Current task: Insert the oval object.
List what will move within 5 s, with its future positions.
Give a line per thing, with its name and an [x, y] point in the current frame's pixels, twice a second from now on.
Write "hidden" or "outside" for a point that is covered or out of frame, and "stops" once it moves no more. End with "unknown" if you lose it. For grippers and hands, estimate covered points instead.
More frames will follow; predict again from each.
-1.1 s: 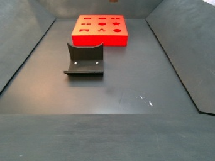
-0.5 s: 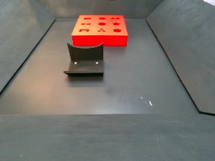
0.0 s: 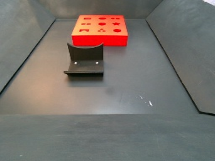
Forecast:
brown oval peg: hidden [102, 1] [100, 2] [99, 6] [100, 9] [101, 9] stops

